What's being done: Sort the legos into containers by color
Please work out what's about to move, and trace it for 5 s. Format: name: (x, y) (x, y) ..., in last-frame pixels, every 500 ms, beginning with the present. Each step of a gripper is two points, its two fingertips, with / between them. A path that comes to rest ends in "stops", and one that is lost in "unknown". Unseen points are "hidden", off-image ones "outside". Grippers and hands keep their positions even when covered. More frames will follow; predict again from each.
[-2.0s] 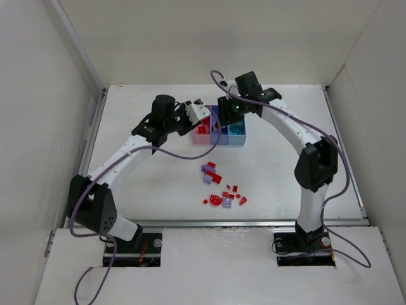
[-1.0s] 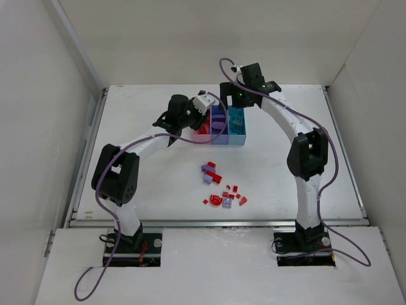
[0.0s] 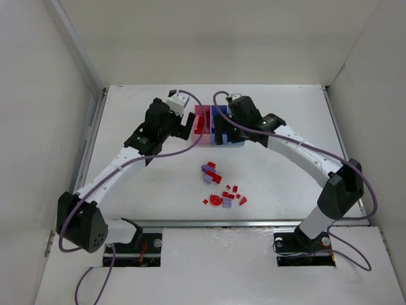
long red brick: (214, 176) (214, 176) (214, 176) (216, 176) (214, 161) (216, 132) hidden hidden hidden (202, 141) (195, 146)
purple curved brick: (208, 168) (208, 168) (208, 169) (209, 170) (205, 156) (203, 125) hidden hidden hidden (195, 137) (191, 142)
lavender square brick: (207, 179) (207, 179) (208, 179) (211, 180) (209, 165) (211, 136) hidden hidden hidden (198, 146) (192, 151)
short red brick: (211, 165) (211, 165) (211, 165) (211, 166) hidden hidden hidden hidden hidden hidden (204, 121)
robot's left gripper: (167, 115)/(189, 125) (157, 141)/(180, 149) (155, 143)/(179, 151) (155, 144)/(178, 151) (159, 145)/(180, 153) (186, 143)/(200, 159) (196, 130)/(206, 142) (197, 129)/(205, 138) (198, 130)/(202, 133) (187, 143)/(192, 146) (182, 143)/(187, 147)
robot's right gripper: (217, 139)/(237, 135) (208, 145)/(227, 152) (203, 163)/(219, 169) (207, 166)/(215, 170) (204, 158)/(212, 160) (202, 117)/(210, 117) (201, 121)/(209, 120) (198, 122)/(206, 120) (197, 122)/(205, 121) (188, 109)/(195, 108) (199, 119)/(206, 119)

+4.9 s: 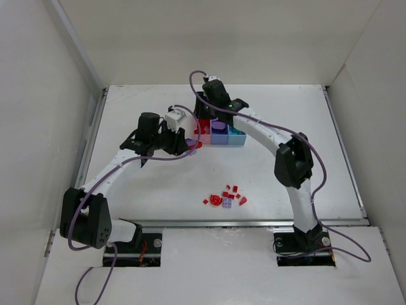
long red brick: (195, 146) (195, 146) (202, 147) (206, 157) (205, 152) (203, 154) (204, 156) (217, 153) (233, 144) (237, 137) (236, 128)
purple curved brick: (191, 142) (190, 142) (195, 142) (199, 149) (200, 145) (199, 146) (200, 140) (204, 127) (214, 119) hidden (218, 118)
lavender square brick: (192, 151) (192, 151) (197, 151) (200, 159) (200, 154) (197, 155) (198, 157) (211, 155) (228, 145) (232, 138) (232, 131)
robot's left gripper: (183, 144)/(188, 147) (182, 143)/(187, 146) (191, 139)/(193, 146) (196, 147)/(196, 154) (196, 143)/(197, 150) (197, 144)/(198, 151) (202, 135)/(204, 140) (201, 125)/(204, 130) (213, 117)/(217, 121) (212, 112)/(224, 124) (219, 126)/(218, 145)
robot's right gripper: (195, 114)/(202, 113) (191, 123)/(208, 122) (215, 142)/(219, 123) (210, 155)/(207, 137) (210, 161)/(206, 146) (204, 157)/(203, 151) (203, 160)/(201, 155) (221, 159)/(221, 154) (234, 148)/(236, 143) (237, 141)/(240, 136) (235, 134)/(237, 127)

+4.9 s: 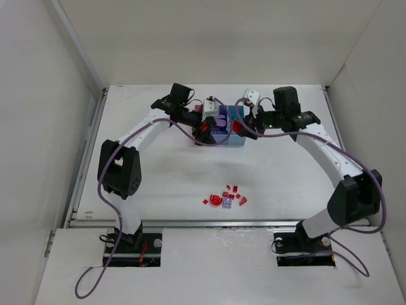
long red brick: (238, 127) (227, 133) (233, 126) (240, 119) (246, 112) (212, 114) hidden hidden (204, 116) stops
lavender square brick: (233, 130) (223, 136) (223, 127) (224, 119) (223, 111) hidden hidden hidden hidden hidden hidden
robot's left gripper: (217, 125)/(217, 144) (227, 131)/(225, 145) (226, 134)/(226, 140) (221, 123)/(225, 127) (213, 112)/(227, 124) (151, 108)/(173, 115) (143, 121)/(166, 127) (156, 125)/(177, 138) (164, 140)/(185, 153) (160, 153)/(182, 161) (160, 152)/(182, 159)
robot's right gripper: (237, 133)/(240, 127) (229, 139)/(230, 132) (236, 135)/(238, 129) (248, 124)/(252, 119) (245, 117)/(250, 113) (201, 113)/(207, 113) (196, 115)/(214, 116) (216, 113)/(239, 106) (240, 162)/(252, 161) (233, 187)/(245, 186) (234, 188)/(236, 188)

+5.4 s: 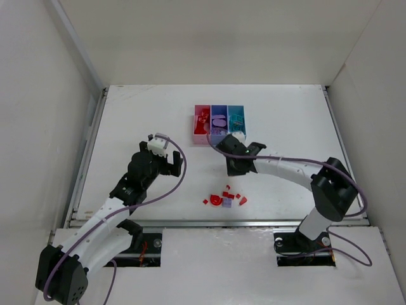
robot's right gripper: (232, 172)/(235, 172) (205, 119)/(208, 118) (200, 120)/(215, 116) (239, 176)/(256, 179) (242, 188)/(252, 195) (241, 197)/(249, 205) (243, 201)/(246, 203) (220, 123)/(224, 123) (201, 117)/(205, 116) (200, 121)/(217, 115) (218, 176)/(232, 172)

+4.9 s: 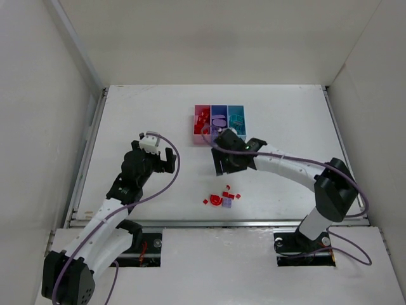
robot's right gripper: (218, 172)/(233, 169) (223, 190)/(231, 186) (224, 187)/(227, 185) (219, 173)/(220, 172) (209, 113)/(210, 113) (208, 121)/(209, 120) (200, 125)/(213, 121) (194, 121)/(206, 116) (198, 124)/(203, 122) (203, 123)/(204, 122) (199, 180)/(212, 167)

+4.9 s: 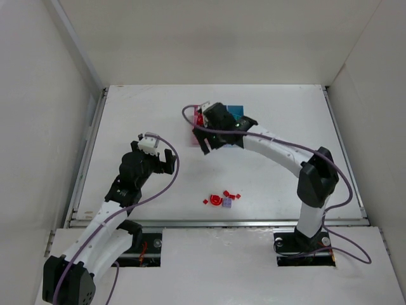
red arch piece: (216, 200) (216, 200) hidden hidden (202, 120) (201, 125) stops
small red square brick: (226, 193) (226, 193) (226, 193) (227, 192) (227, 192) (227, 192) (227, 192) (227, 192) (227, 192) (222, 184) hidden
robot's right gripper: (202, 149)/(217, 140) (211, 203)/(222, 187) (211, 202)/(216, 195) (209, 185)/(215, 178) (202, 116)/(210, 114) (195, 119)/(207, 117) (196, 115)/(215, 111) (220, 182)/(238, 176) (221, 192)/(230, 189) (220, 180)/(223, 179) (197, 114)/(199, 114)

